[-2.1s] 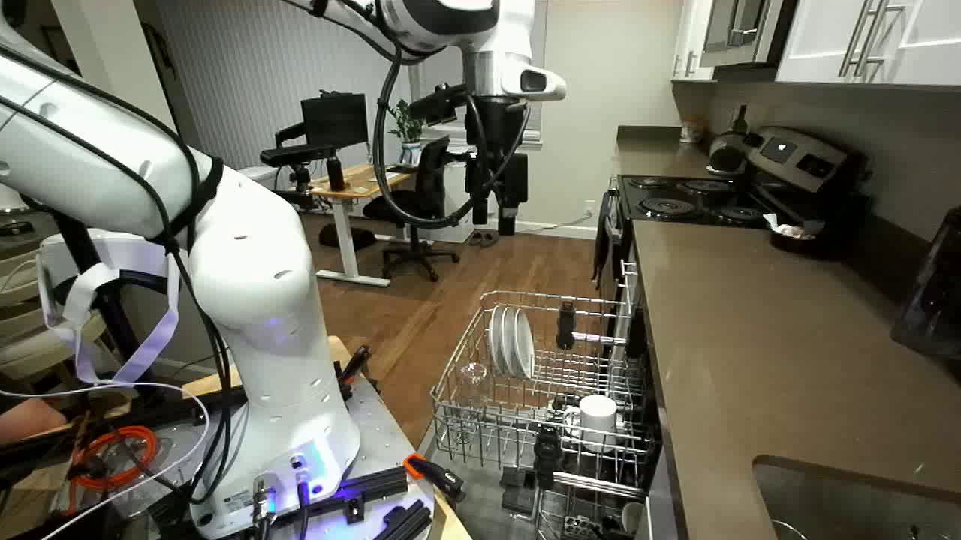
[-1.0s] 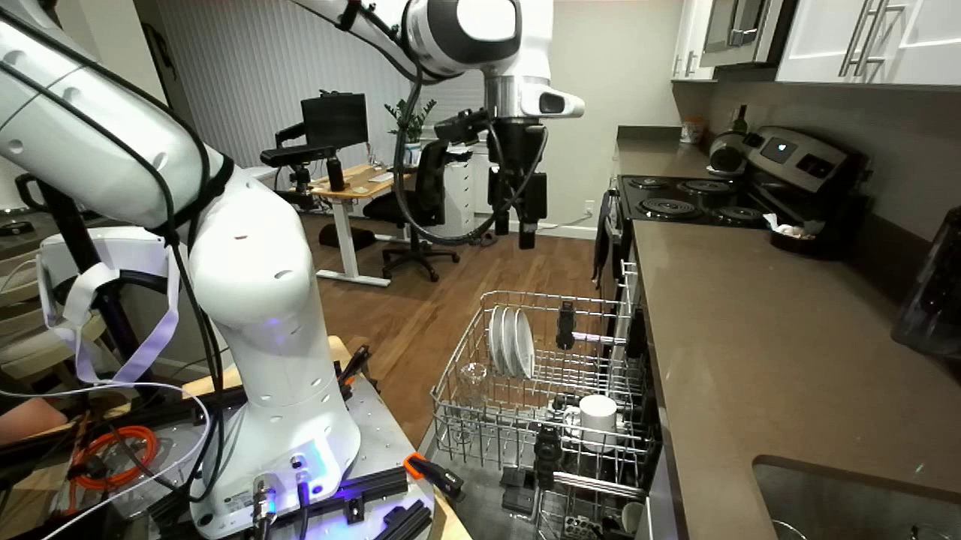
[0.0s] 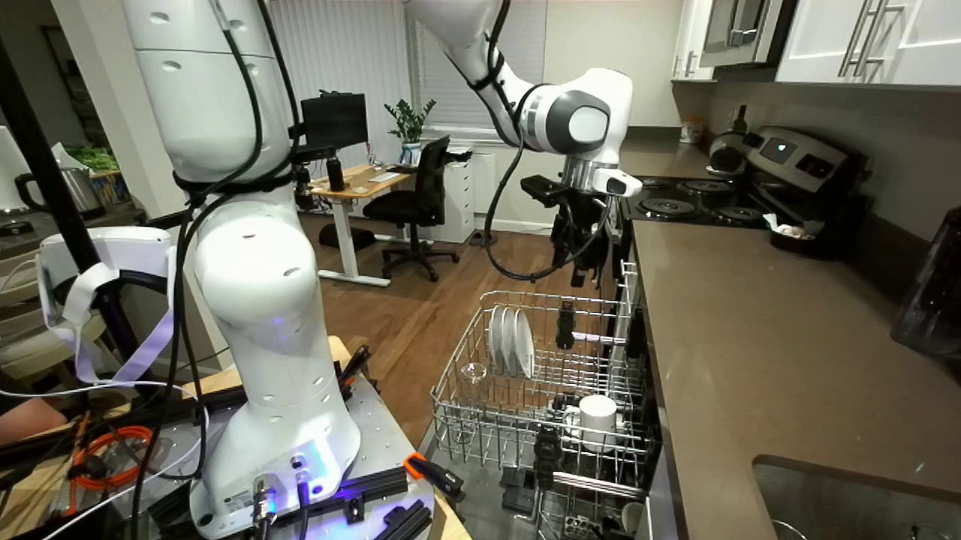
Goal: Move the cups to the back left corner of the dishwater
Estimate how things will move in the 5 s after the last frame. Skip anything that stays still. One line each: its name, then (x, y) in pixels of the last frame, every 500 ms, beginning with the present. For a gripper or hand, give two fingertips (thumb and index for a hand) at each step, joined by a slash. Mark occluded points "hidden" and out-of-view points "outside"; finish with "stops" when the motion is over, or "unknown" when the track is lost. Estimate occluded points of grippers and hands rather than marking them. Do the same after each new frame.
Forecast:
gripper: (576, 287)/(558, 270) (583, 306)/(567, 292) (582, 308)/(568, 294) (566, 326)/(558, 314) (561, 355)/(559, 344) (579, 381)/(577, 365) (565, 399)/(565, 380) (552, 406)/(554, 387) (570, 425)/(573, 405) stops

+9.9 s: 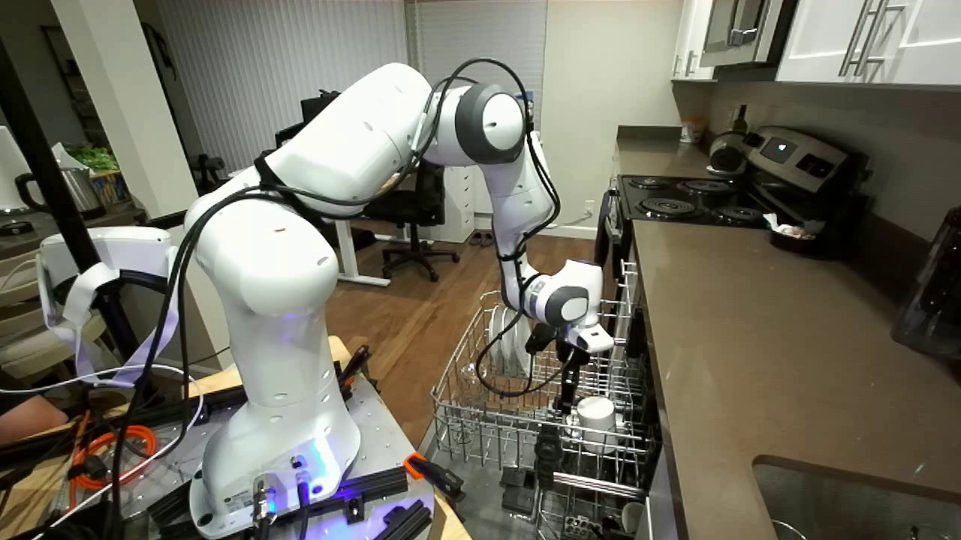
gripper: (566, 414)/(569, 401) (567, 411)/(570, 399) (566, 414)/(568, 404) (566, 415)/(567, 408) (564, 424)/(566, 416) stops

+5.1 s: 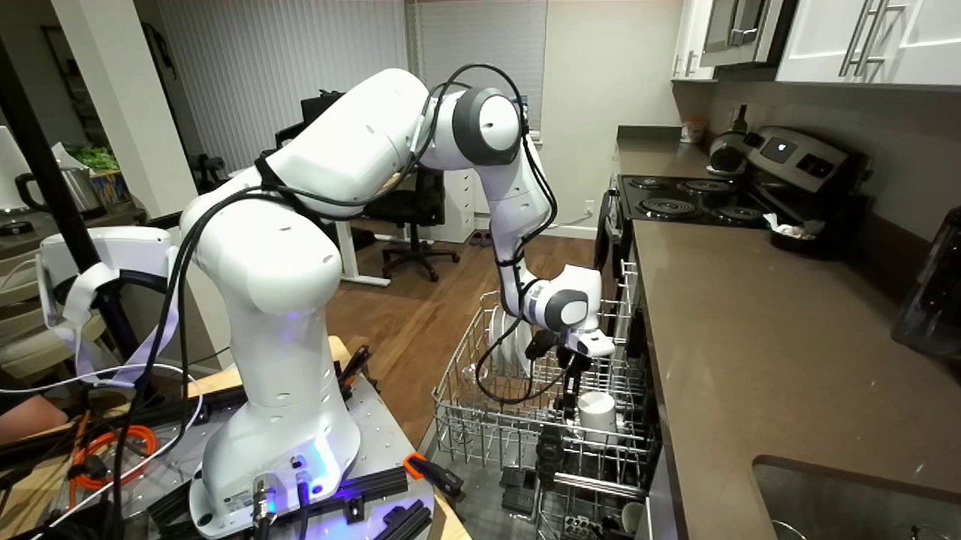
white mug: (595, 418) (603, 407) (604, 403) (600, 397) (593, 387) (593, 383) (598, 379) (607, 367) (613, 352) (616, 340) (618, 327)
gripper: (569, 419)/(570, 416) (577, 405)/(578, 402) (578, 400)/(579, 397) (575, 394)/(576, 390) (568, 383)/(568, 380) (566, 384)/(566, 380) (574, 379)/(574, 376) (582, 369)/(582, 366) (591, 356)/(589, 353) (599, 345)/(597, 342) (603, 335)/(600, 331)

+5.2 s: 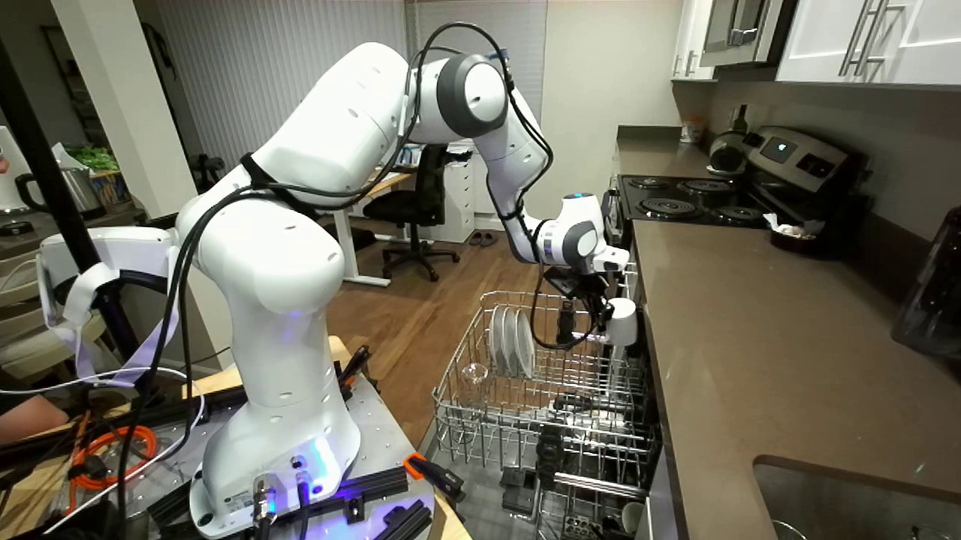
white mug: (619, 322) (618, 324) (616, 328) (615, 333) (614, 339) (612, 346) (611, 353) stops
human hand: outside (26, 177)/(30, 181) (28, 184)/(35, 188) (32, 194)/(41, 198) (35, 203)/(47, 208) (36, 212)/(50, 215) (38, 219)/(53, 222) outside outside outside outside
gripper: (602, 331)/(599, 329) (602, 333)/(598, 330) (607, 338)/(602, 335) (609, 341)/(604, 339) (608, 348)/(603, 346) (607, 356)/(602, 354) (604, 361)/(600, 358) (606, 366)/(594, 359) (612, 364)/(589, 352) (616, 350)/(593, 338) (605, 343)/(584, 332)

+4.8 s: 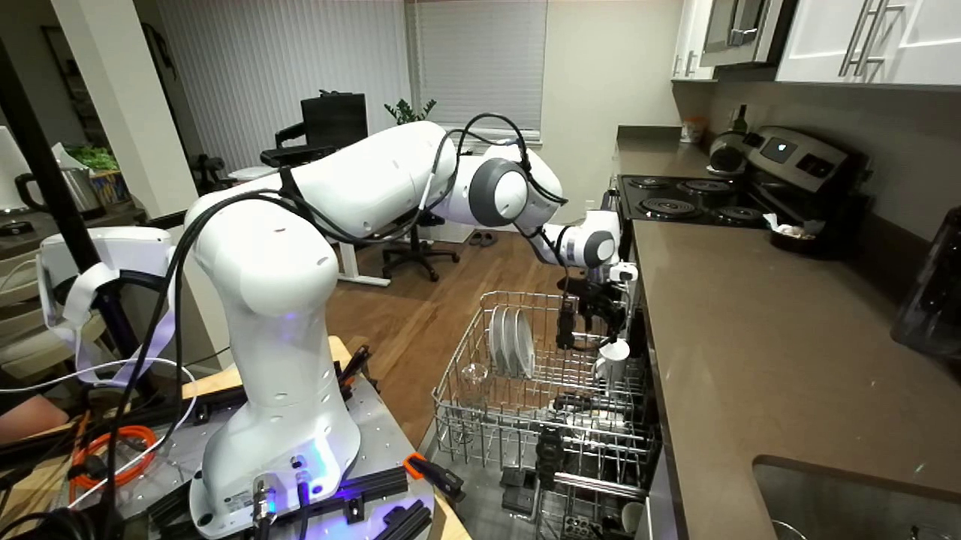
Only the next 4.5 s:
gripper: (613, 343)/(590, 332) (591, 348)/(574, 338) (565, 358)/(553, 349) (542, 363)/(536, 356) (530, 360)/(530, 346) (526, 360)/(527, 342) (525, 360)/(527, 342) (514, 359)/(517, 341) (498, 369)/(504, 349) (486, 374)/(494, 353)

